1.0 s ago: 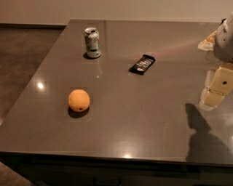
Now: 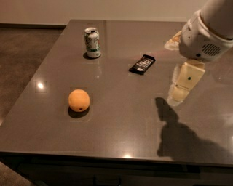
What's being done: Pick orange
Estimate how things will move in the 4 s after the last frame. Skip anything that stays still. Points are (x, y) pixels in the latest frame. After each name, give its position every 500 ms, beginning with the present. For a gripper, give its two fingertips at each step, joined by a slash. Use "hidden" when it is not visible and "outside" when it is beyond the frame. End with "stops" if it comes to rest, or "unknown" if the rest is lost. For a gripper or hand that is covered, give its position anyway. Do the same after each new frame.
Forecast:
orange: (79, 101) (79, 101) (79, 101) (79, 101) (79, 101) (79, 101) (79, 101) (81, 98) (86, 86)
robot gripper: (173, 103)/(166, 46) (138, 106)/(135, 50) (111, 112)/(112, 59) (93, 119)/(96, 68) (82, 123)/(86, 75) (76, 125)/(80, 82) (74, 121)/(78, 89) (77, 112)/(80, 91) (82, 99)/(85, 81)

